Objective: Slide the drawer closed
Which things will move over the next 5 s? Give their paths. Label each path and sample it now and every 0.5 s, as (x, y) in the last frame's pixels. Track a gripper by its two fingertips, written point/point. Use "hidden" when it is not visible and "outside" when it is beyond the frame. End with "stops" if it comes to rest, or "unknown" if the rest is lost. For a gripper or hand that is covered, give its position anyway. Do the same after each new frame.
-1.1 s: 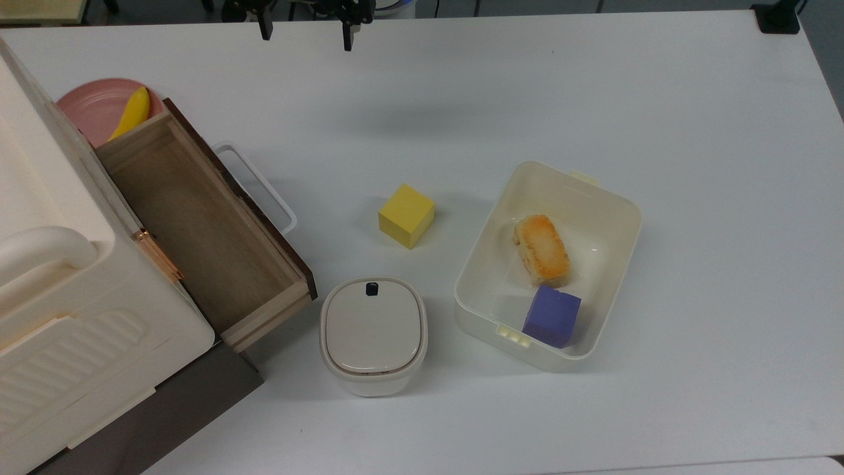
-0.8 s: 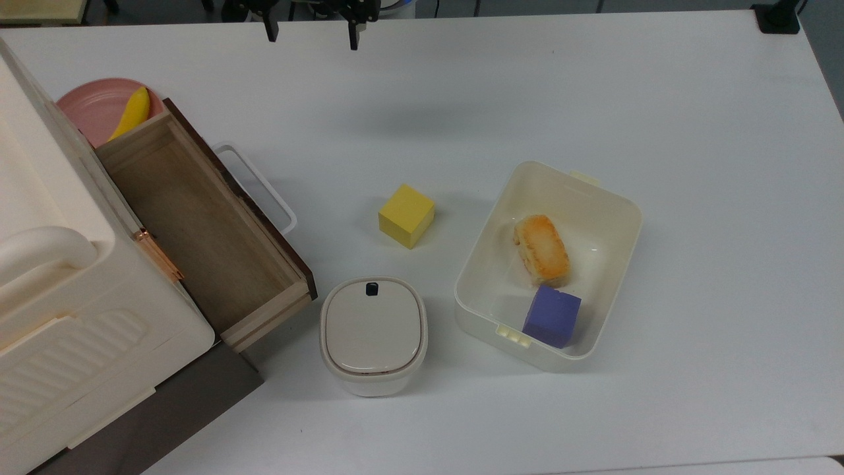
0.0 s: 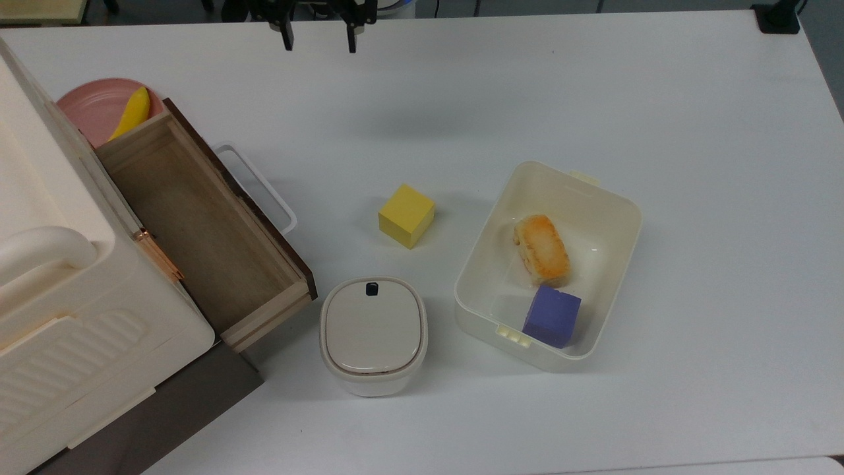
wooden drawer with white handle: (195, 230) (195, 230) (195, 230) (195, 230) (195, 230) (195, 230) (190, 233) (163, 250) (127, 273) (117, 280) (116, 281)
gripper: (292, 45)/(353, 47) (327, 57)/(329, 57) (361, 97)/(361, 97) (337, 146)/(337, 146) (313, 182)/(314, 182) (287, 195)/(287, 195) (282, 195)/(282, 196) (251, 206)/(252, 206) (202, 213)/(202, 213) (189, 211)/(189, 212) (200, 214)/(200, 215)

